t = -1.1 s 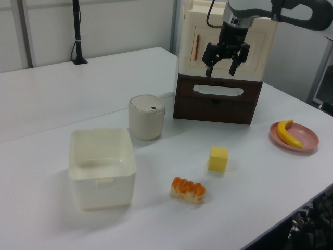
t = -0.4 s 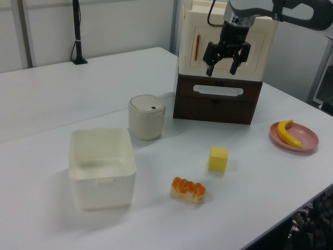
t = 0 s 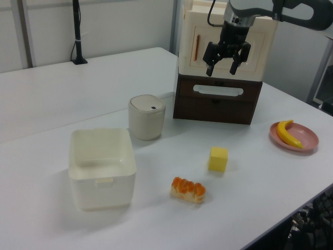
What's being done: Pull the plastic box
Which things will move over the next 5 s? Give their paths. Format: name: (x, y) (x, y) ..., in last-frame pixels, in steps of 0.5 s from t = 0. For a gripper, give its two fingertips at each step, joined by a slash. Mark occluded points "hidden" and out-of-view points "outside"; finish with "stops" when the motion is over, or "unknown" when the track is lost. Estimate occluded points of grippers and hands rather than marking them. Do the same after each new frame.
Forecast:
white plastic box: (102, 169) (102, 169) (102, 169) (102, 169) (102, 169) (102, 169) (102, 169) (103, 169) (113, 170) (136, 163) (148, 158)
gripper: (232, 74)/(210, 75) (232, 74)/(210, 75) (232, 74)/(210, 76) (206, 82)/(192, 90) (151, 108)/(148, 123) (123, 123)/(125, 142) (117, 138)/(120, 157) (120, 143)/(123, 162) (135, 149)/(139, 168) (157, 141)/(162, 159) (170, 136)/(174, 153)

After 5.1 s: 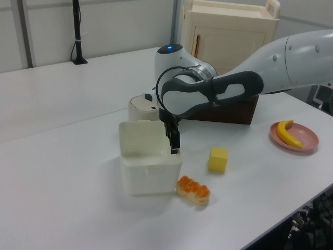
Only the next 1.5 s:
gripper: (170, 136)/(174, 153) (162, 122)/(151, 136) (216, 83)/(192, 87) (239, 74)/(216, 76)

